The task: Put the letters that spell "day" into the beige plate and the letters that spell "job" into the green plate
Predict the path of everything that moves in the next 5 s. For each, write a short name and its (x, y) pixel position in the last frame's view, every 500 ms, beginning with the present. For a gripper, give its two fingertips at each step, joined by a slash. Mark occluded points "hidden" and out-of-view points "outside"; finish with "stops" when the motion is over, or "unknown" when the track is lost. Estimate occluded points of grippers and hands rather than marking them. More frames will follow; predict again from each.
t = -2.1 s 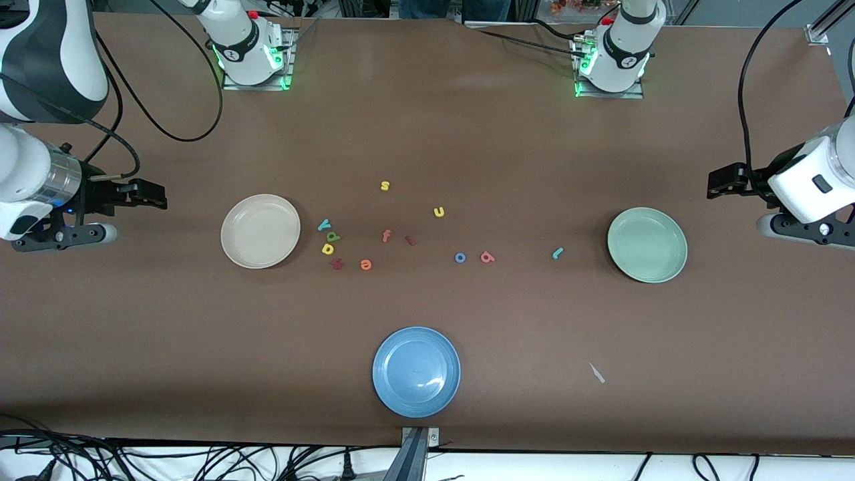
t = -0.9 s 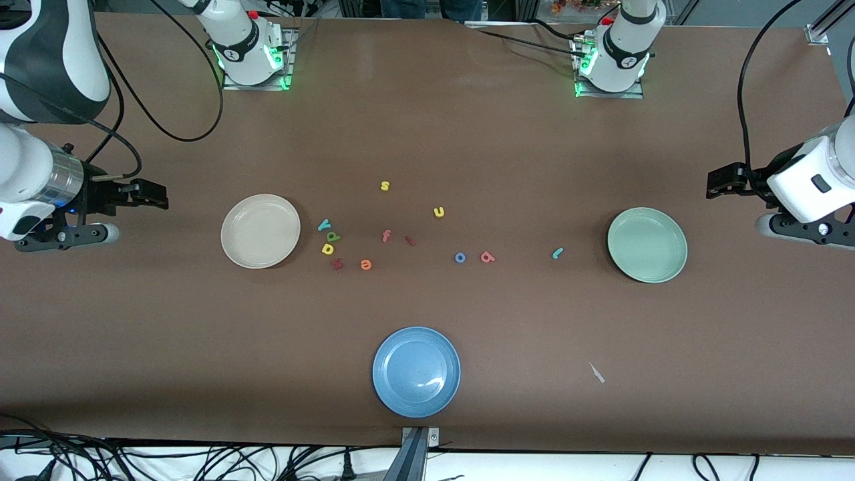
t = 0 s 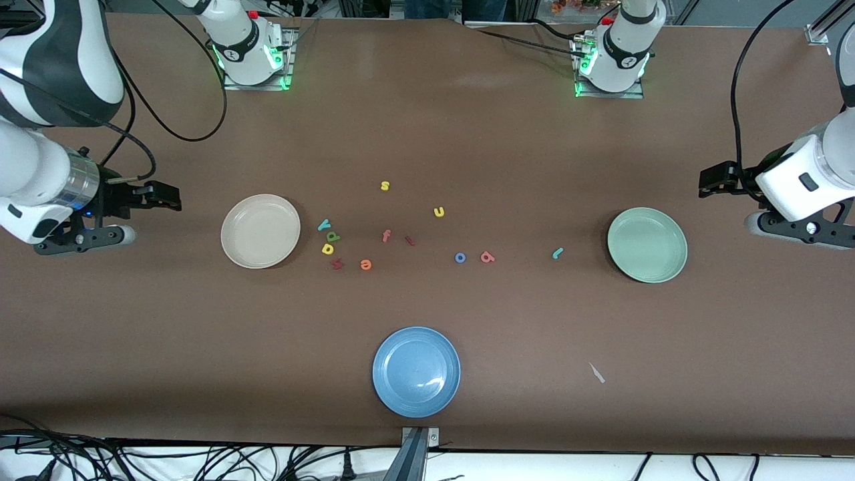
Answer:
robot's left gripper: (703, 192)/(758, 202) (704, 193)/(759, 203) (693, 199)/(746, 209) (607, 240)/(650, 245) (556, 249)/(592, 249) (545, 255)/(577, 253) (547, 254)/(571, 251) (556, 252)/(561, 252) (562, 246)/(567, 246) (633, 228)/(638, 228) (662, 238)/(666, 238)
robot's right gripper: (131, 214)/(178, 206) (162, 225)/(208, 216) (211, 234)/(254, 226) (262, 241)/(301, 236) (284, 236)/(319, 230) (302, 230)/(337, 221) (314, 238)/(346, 226) (316, 233)/(347, 220) (314, 231)/(345, 218) (319, 232)/(334, 225) (316, 232)/(328, 227)

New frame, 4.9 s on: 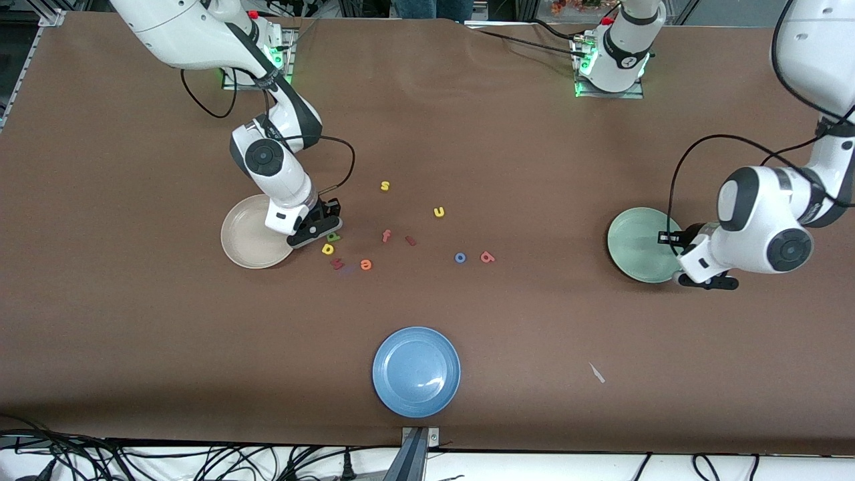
robot's left gripper: (664, 237)/(668, 237) (655, 242)/(671, 244) (585, 250)/(621, 242) (510, 263)/(539, 243) (486, 272)/(510, 248) (476, 268)/(499, 245) (481, 268)/(499, 250) (478, 272)/(495, 253) (481, 270)/(490, 259) (485, 267)/(488, 264) (491, 270)/(493, 268)
robot's right gripper: (318, 231)/(330, 226) (285, 237)/(297, 231) (252, 245)/(266, 238) (252, 247)/(282, 232) (299, 248)/(329, 235) (305, 254)/(334, 243) (318, 254)/(345, 243) (320, 256)/(345, 247) (318, 258)/(339, 250) (320, 257)/(337, 251) (321, 258)/(331, 254)

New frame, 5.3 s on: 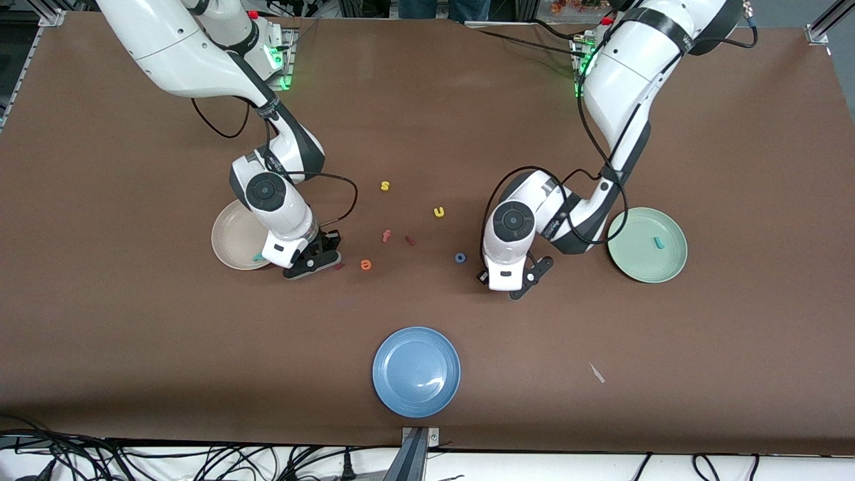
red letter b: hidden hidden (625, 242) (642, 241) (640, 242) hidden hidden hidden (640, 242) stops
robot's left gripper: (495, 271)/(497, 269) (544, 264)/(546, 262) (619, 252)/(622, 251) (644, 248)/(647, 247) (630, 247)/(654, 244) (556, 239)/(592, 224) (480, 255)/(509, 234) (459, 269)/(484, 245) (448, 269)/(472, 246) (453, 268)/(471, 251) (449, 265)/(465, 251)
robot's right gripper: (318, 259)/(328, 255) (305, 258)/(327, 251) (300, 249)/(323, 241) (297, 243)/(321, 238) (300, 241)/(320, 237) (306, 239)/(316, 237) (295, 231)/(305, 229) (263, 236)/(274, 233) (247, 240)/(274, 231) (279, 233)/(308, 227) (312, 237)/(340, 232)

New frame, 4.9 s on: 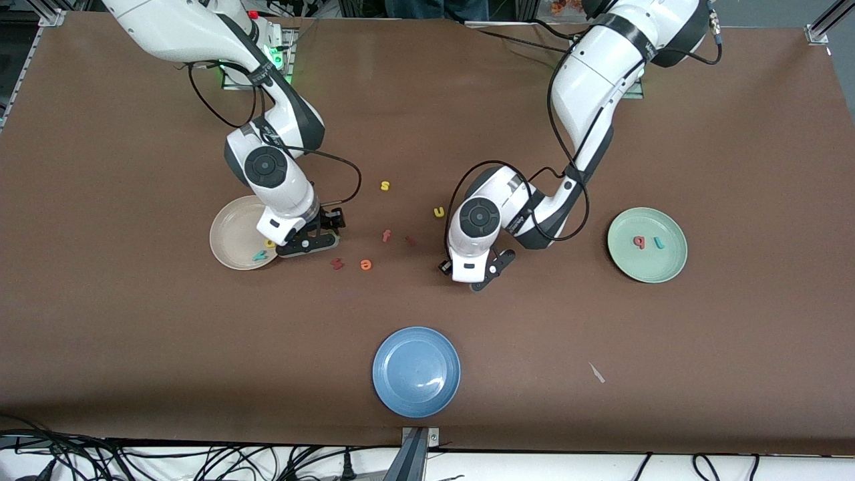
robot's left gripper: (451, 266)/(466, 252) (450, 264)/(459, 255) (453, 265)/(459, 259) (518, 270)/(527, 264) (601, 244)/(611, 241) (611, 237)/(621, 236) (625, 236)/(636, 235) (624, 246)/(658, 243) (678, 237)/(724, 229) (690, 235)/(741, 231) (681, 233)/(732, 233)
robot's right gripper: (307, 236)/(335, 230) (322, 238)/(349, 233) (324, 237)/(351, 232) (323, 237)/(348, 232) (325, 237)/(346, 233) (325, 239)/(346, 234) (325, 239)/(344, 235) (326, 241)/(339, 238) (274, 238)/(289, 234) (213, 235)/(239, 226) (192, 230)/(231, 219)

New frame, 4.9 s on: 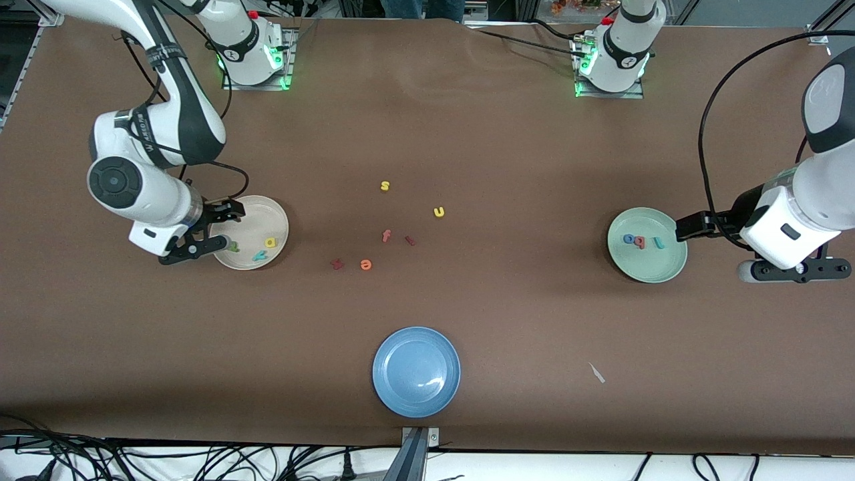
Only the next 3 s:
robot's left gripper: (679, 235)/(730, 234) (683, 225)/(734, 228) (686, 226)/(737, 229) (686, 227)/(737, 230) (689, 229)/(741, 232) stops
robot's right gripper: (198, 229)/(237, 218) (161, 214)/(205, 204) (128, 156)/(178, 147) (124, 150)/(172, 141) (118, 150)/(167, 141) stops

